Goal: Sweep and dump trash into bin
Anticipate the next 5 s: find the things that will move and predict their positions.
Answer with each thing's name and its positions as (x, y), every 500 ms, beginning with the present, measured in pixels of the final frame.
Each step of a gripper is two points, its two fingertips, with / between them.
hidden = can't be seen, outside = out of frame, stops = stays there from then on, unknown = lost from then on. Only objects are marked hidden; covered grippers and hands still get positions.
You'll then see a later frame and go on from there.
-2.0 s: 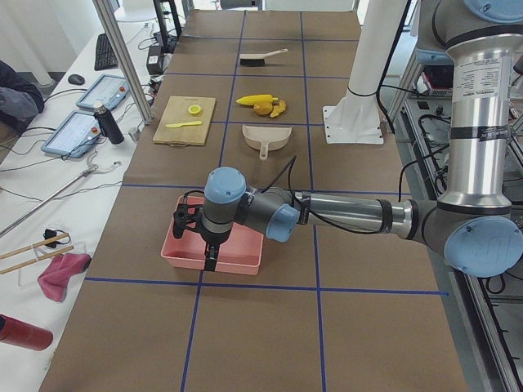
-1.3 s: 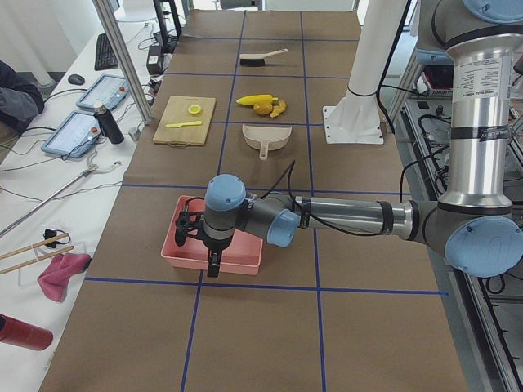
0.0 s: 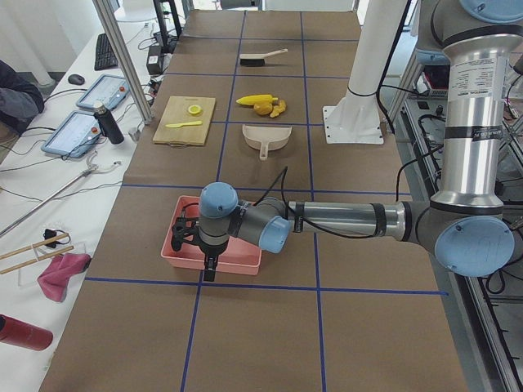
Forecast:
robot's left gripper: (209, 276)/(213, 248) (205, 272)/(210, 245) (205, 263)/(211, 236) (205, 234)/(215, 211) (222, 193)/(236, 175) (239, 170)/(259, 159) (249, 155)/(269, 146) (258, 145)/(277, 138) (258, 141)/(278, 134) (258, 140)/(278, 133) (256, 147)/(276, 139)
robot's right gripper: (257, 8)/(256, 1) (257, 8)/(256, 1) (256, 6)/outside (257, 7)/(256, 1) (271, 20)/(270, 14) (283, 29)/(280, 23) (279, 44)/(277, 37) (275, 55)/(273, 47) (277, 60)/(276, 52) (281, 62)/(281, 57) (281, 55)/(281, 52)

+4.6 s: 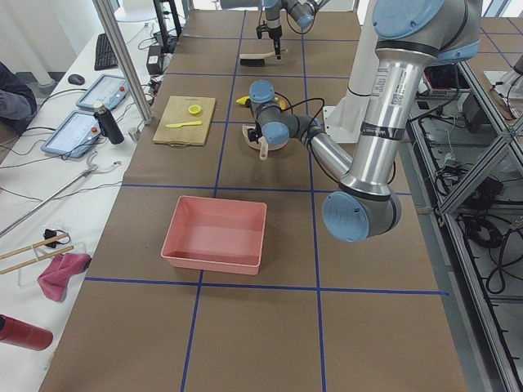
beige hand brush with black bristles: (258, 59) (254, 59) (251, 59) (253, 63) (265, 73) (270, 80) (274, 86) (275, 92) (277, 98) (281, 103) (282, 107)
yellow toy corn cob: (257, 100) (257, 100) (257, 100) (257, 100) (257, 100) (257, 100) (256, 102) (256, 105) (256, 109) (255, 113) (253, 117)
yellow toy ginger root: (279, 109) (279, 109) (279, 109) (279, 109) (279, 109) (279, 109) (279, 109) (280, 111) (281, 113) (282, 116) (282, 120)
robot's left gripper: (258, 142)/(277, 135) (254, 145)/(274, 138) (244, 144)/(265, 140) (246, 145)/(267, 144) (249, 144)/(269, 144) (249, 148)/(269, 148) (249, 150)/(269, 150) (250, 149)/(270, 149) (250, 153)/(270, 152) stops
robot's right gripper: (282, 61)/(281, 57) (280, 53)/(280, 50) (275, 52)/(274, 50) (279, 61)/(278, 59) (292, 71)/(291, 68) (301, 80)/(300, 77) (298, 86)/(298, 83) (300, 93)/(299, 89) (302, 98)/(302, 95) (304, 103)/(304, 100) (306, 108)/(305, 105)

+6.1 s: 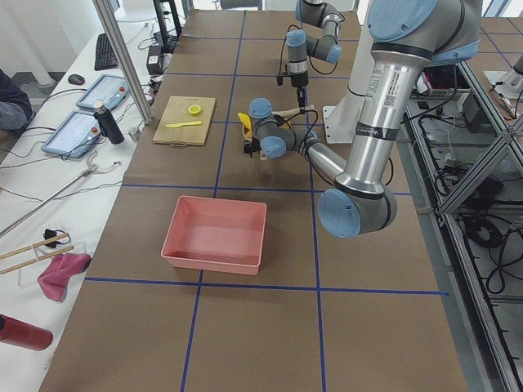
beige hand brush with black bristles: (283, 115) (282, 108) (282, 101) (282, 95) (290, 100) (293, 104) (293, 108) (293, 111) stops
robot's right gripper: (304, 116)/(304, 114) (305, 112)/(306, 111) (303, 93)/(304, 91) (310, 96)/(310, 93) (319, 101)/(319, 98) (321, 102)/(321, 99) (321, 107)/(321, 104) (321, 109)/(321, 107) (318, 112)/(318, 110) (313, 112)/(313, 110) (312, 109)/(313, 106)

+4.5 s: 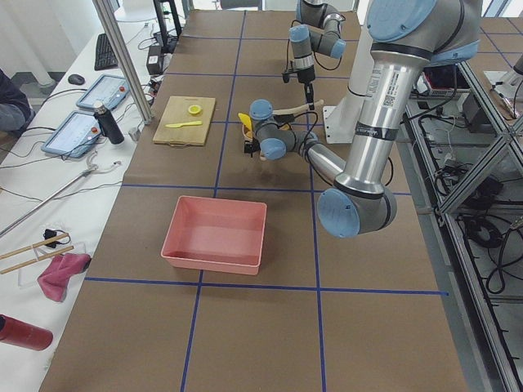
beige hand brush with black bristles: (289, 114) (290, 112) (291, 111) (292, 116) (285, 110) (278, 104) (270, 96) (260, 86) (250, 76) (250, 79) (255, 89)
robot's right gripper: (314, 112)/(314, 110) (312, 109)/(313, 106) (315, 110)/(316, 107) (318, 116)/(318, 113) (315, 120)/(315, 117) (306, 115)/(306, 113) (299, 93)/(300, 91) (291, 79)/(291, 76) (278, 73)/(277, 70) (274, 70)/(273, 67) (286, 85)/(285, 82)

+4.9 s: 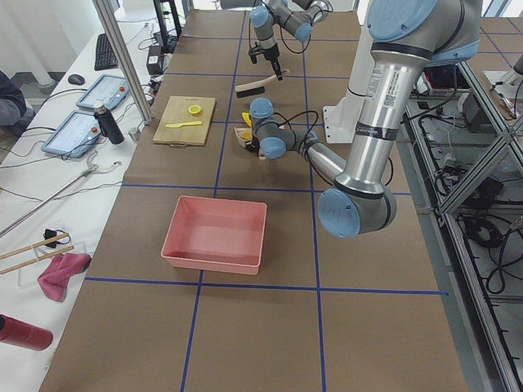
beige hand brush with black bristles: (255, 87) (254, 98) (254, 107) (257, 112) (260, 117) (258, 115) (255, 108) (251, 87) (248, 67) (248, 62) (247, 57)
beige dustpan: (259, 138) (259, 138) (259, 138) (259, 138) (259, 138) (259, 138) (258, 137) (257, 135) (252, 134) (232, 133) (211, 133)
yellow toy corn cob: (250, 124) (250, 125) (251, 126) (253, 128) (256, 131) (257, 131) (257, 131) (257, 129) (253, 127) (233, 125) (214, 123)
orange-brown toy potato: (248, 136) (248, 136) (248, 136) (248, 136) (248, 136) (248, 136) (248, 135) (248, 133) (243, 130) (224, 129) (206, 128)
robot's left gripper: (258, 155)/(266, 154) (258, 155)/(266, 155) (258, 156)/(266, 155) (258, 156)/(266, 155) (258, 156)/(266, 156) (258, 154)/(265, 154) (258, 152)/(265, 152) (258, 151)/(265, 151) (257, 145)/(265, 145) (255, 138)/(263, 138) (233, 136)/(240, 135)
robot's right gripper: (283, 82)/(282, 79) (285, 92)/(284, 89) (281, 102)/(280, 99) (286, 109)/(285, 107) (290, 115)/(289, 113) (288, 116)/(288, 114) (285, 105)/(285, 103) (281, 82)/(282, 80) (275, 62)/(275, 61) (267, 50)/(266, 48) (269, 49)/(269, 47)

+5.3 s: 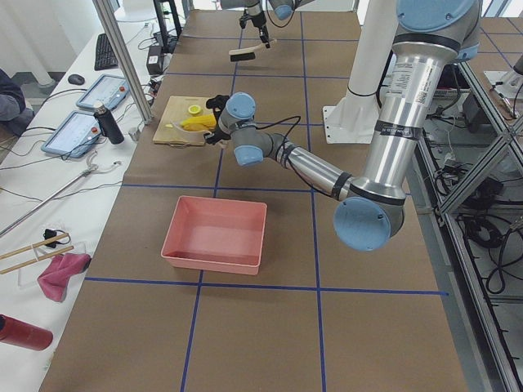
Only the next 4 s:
beige hand brush with black bristles: (247, 53) (251, 59) (253, 62) (255, 64) stops
beige dustpan: (197, 132) (188, 157) (199, 183) (214, 209) (229, 235) (234, 243) stops
yellow toy corn cob: (200, 122) (190, 143) (199, 168) (212, 193) (224, 219) (230, 226) (220, 228) (206, 228) (203, 226)
orange-brown toy potato: (193, 127) (185, 153) (196, 179) (209, 205) (223, 232) (228, 240) (220, 244) (208, 247) (207, 251)
yellow toy ginger root: (209, 128) (202, 149) (213, 174) (227, 198) (240, 223) (246, 229) (243, 225) (239, 219) (237, 217)
robot's left gripper: (214, 143)/(221, 141) (207, 163)/(215, 159) (221, 188)/(228, 182) (236, 215)/(242, 208) (255, 236)/(262, 228) (262, 243)/(268, 235) stops
robot's right gripper: (272, 50)/(272, 48) (276, 55)/(276, 53) (277, 56)/(277, 54) (278, 59)/(278, 55) (278, 60)/(278, 56) (276, 60)/(276, 52) (257, 44)/(257, 37) (237, 15)/(239, 6) (240, 13)/(242, 4)

